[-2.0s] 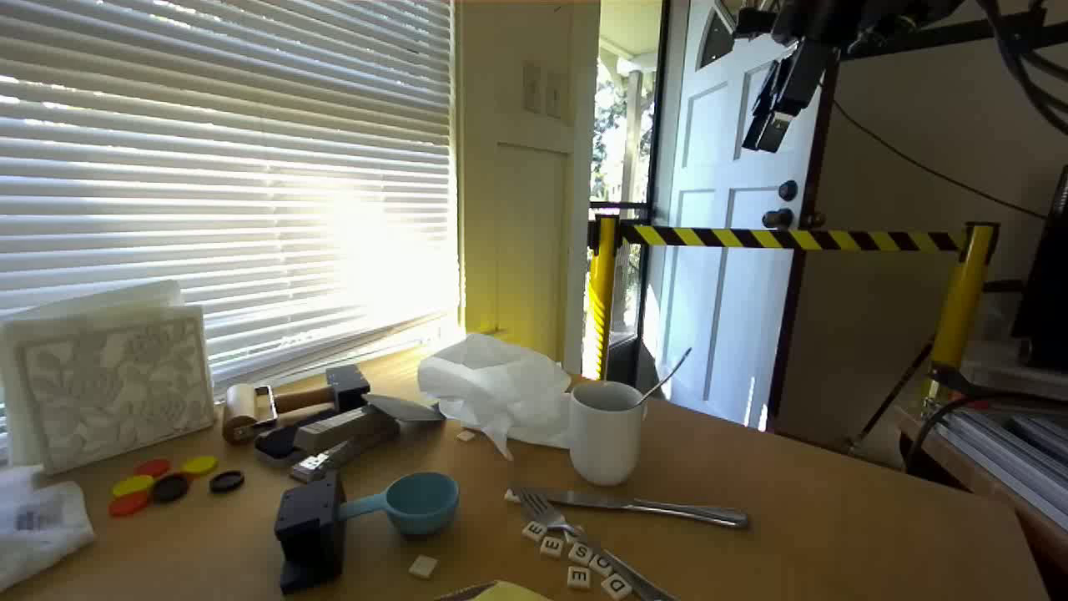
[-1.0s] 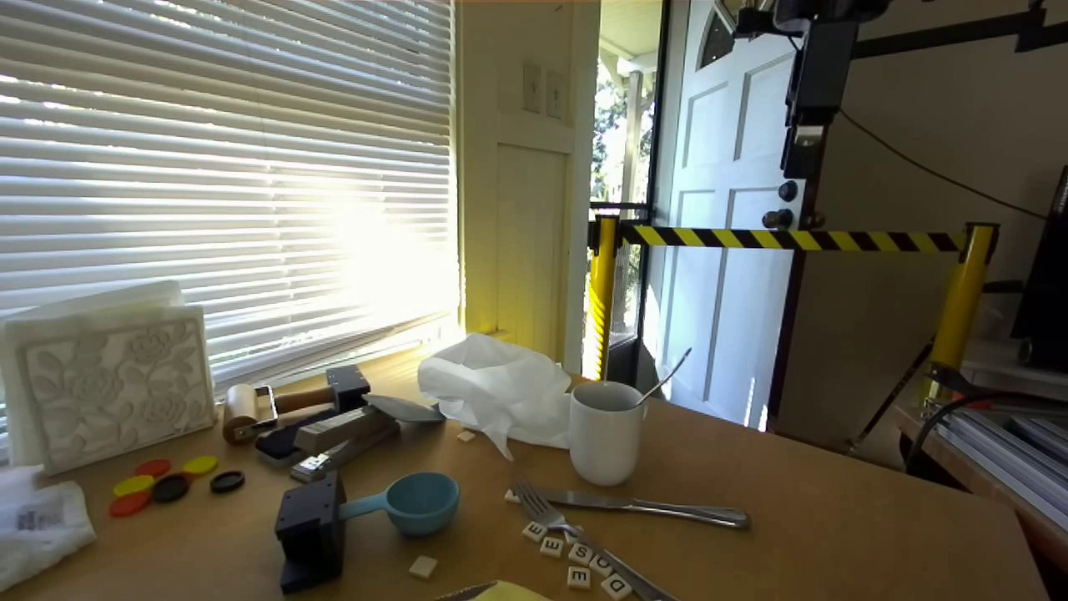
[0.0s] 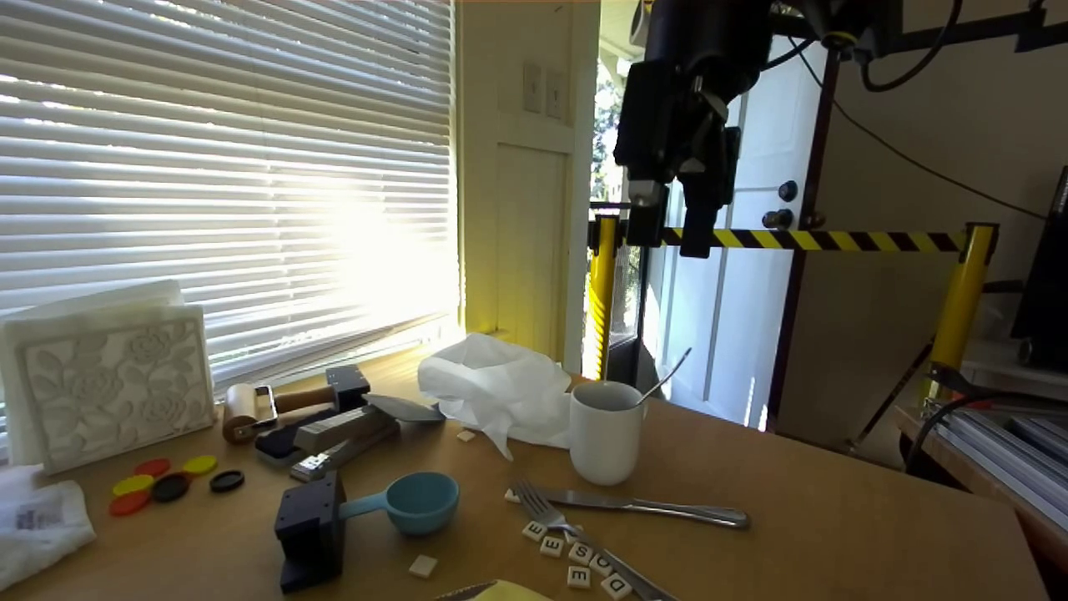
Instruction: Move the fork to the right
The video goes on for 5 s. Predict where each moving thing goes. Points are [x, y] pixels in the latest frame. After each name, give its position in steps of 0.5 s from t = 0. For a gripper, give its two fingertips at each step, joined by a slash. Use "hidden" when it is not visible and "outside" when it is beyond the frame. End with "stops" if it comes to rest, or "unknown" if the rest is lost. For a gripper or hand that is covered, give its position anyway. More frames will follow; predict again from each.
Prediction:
silver fork: [594, 546] [594, 546] [594, 546] [594, 546] [594, 546] [594, 546] [594, 546] [594, 546] [594, 546] [591, 544] [667, 524]
gripper: [691, 256]/[643, 247] [670, 346]/[618, 353] [658, 434]/[592, 453] [660, 486]/[593, 518] [651, 490]/[581, 520] [627, 497]/[557, 522] [610, 522]/[563, 541] [598, 533]/[565, 547] [590, 539]/[576, 545] [583, 539]/[576, 542] [601, 513]/[594, 516]

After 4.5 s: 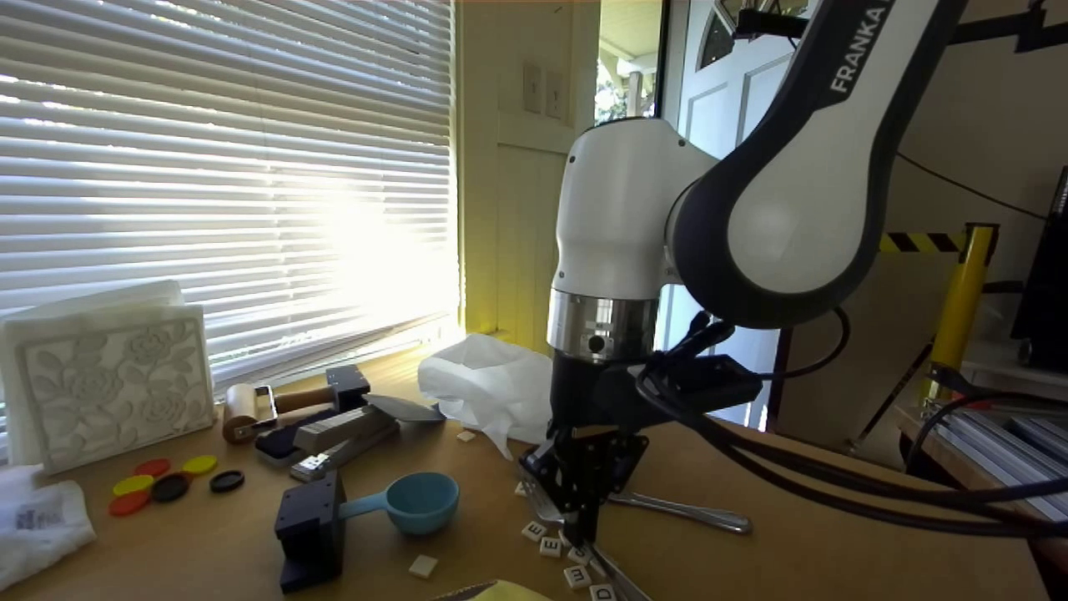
silver fork: [591, 544] [672, 522] [753, 500] [802, 492] [846, 486] [822, 470] [744, 454] [712, 455] [710, 463] stops
gripper: [582, 538]/[575, 541] [608, 513]/[601, 517] [716, 496]/[714, 502] [870, 506]/[870, 511] [850, 486]/[846, 489] [811, 473]/[806, 476] [722, 442]/[718, 445] [697, 452]/[693, 454] [693, 454]/[687, 458] [710, 438]/[683, 453] [764, 401]/[745, 430]

